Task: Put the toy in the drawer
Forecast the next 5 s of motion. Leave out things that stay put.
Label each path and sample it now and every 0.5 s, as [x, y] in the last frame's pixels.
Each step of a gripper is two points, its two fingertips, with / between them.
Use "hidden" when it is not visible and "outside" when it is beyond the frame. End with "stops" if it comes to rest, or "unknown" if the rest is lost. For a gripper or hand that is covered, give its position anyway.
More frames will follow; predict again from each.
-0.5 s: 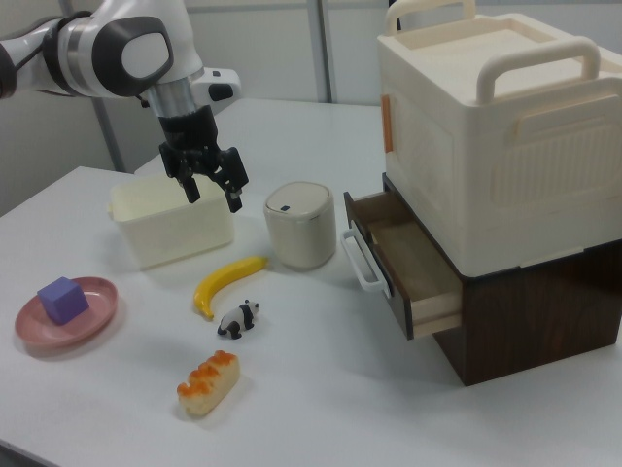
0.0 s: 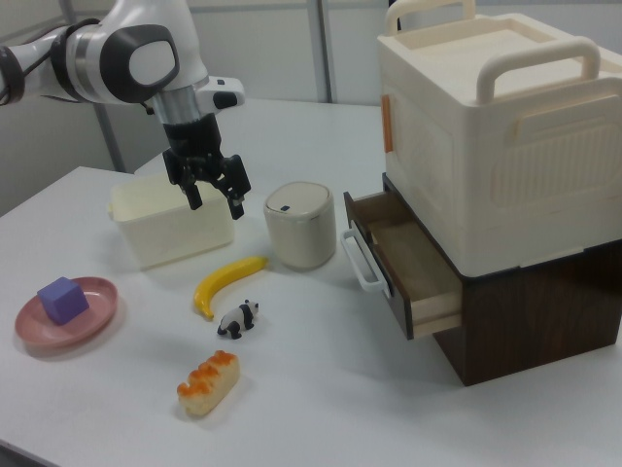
toy panda: [238, 319] [238, 319] [238, 319] [237, 316] [235, 307] [284, 272] [334, 236] [381, 206] [402, 222] [424, 239] [429, 242]
gripper: [238, 217]/[199, 208] [241, 247]/[204, 237] [245, 299]/[213, 285] [247, 324]/[222, 311] [245, 315]/[233, 309] [271, 246]/[257, 242] [340, 211]/[321, 215] [396, 201]/[377, 211] [409, 199]/[381, 213] [383, 197]/[356, 208] [301, 210]/[274, 210]

